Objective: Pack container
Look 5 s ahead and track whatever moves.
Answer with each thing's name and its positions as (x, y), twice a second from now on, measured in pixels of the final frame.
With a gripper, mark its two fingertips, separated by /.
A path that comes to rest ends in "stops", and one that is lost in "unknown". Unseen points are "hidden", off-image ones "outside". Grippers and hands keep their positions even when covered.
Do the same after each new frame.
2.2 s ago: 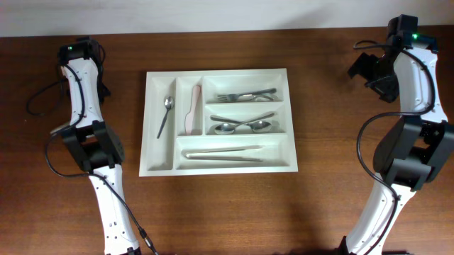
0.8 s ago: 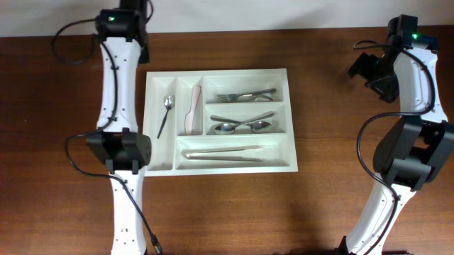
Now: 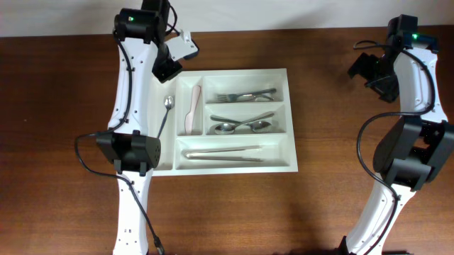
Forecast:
small metal teaspoon: hidden hidden hidden hidden (152, 73) (156, 79) (158, 92) (165, 110) (167, 115) stops
robot's left gripper: (171, 75)/(171, 75) (186, 75)/(186, 75) (179, 70)/(179, 70) (169, 67)/(169, 67) (159, 66)/(159, 66) (159, 67)/(159, 67) (161, 82)/(161, 82) (158, 96)/(167, 77) (138, 89)/(161, 67) (133, 61)/(166, 62) (132, 59)/(166, 63)

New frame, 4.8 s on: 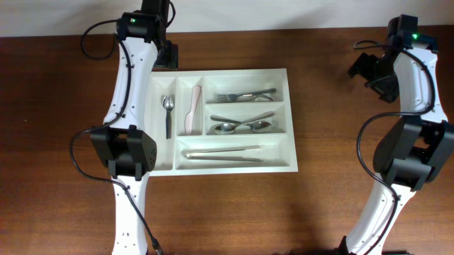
robot's left gripper: (132, 60)/(166, 63) (134, 57)/(168, 60) (117, 9)/(160, 9) (98, 49)/(143, 45) (83, 113)/(126, 103) (87, 158)/(127, 147) (95, 172)/(133, 162) stops
robot's right gripper: (353, 77)/(379, 96) (353, 77)/(379, 96) (353, 77)/(379, 96) (353, 77)/(379, 96) (353, 77)/(379, 96) (353, 77)/(379, 96) (353, 77)/(379, 96) (353, 77)/(379, 96) (353, 77)/(379, 96) (354, 79)/(381, 97) (342, 52)/(383, 61)

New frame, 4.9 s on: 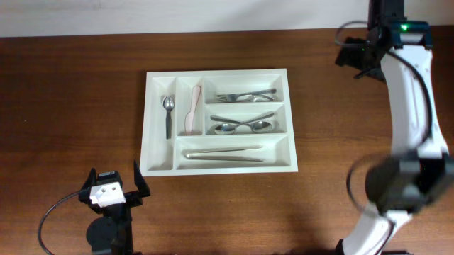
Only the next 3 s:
robot's right gripper: (344, 58)/(381, 70) (366, 86)/(415, 97) (333, 133)/(374, 136) (324, 154)/(362, 154) (321, 158)/(358, 159) stops

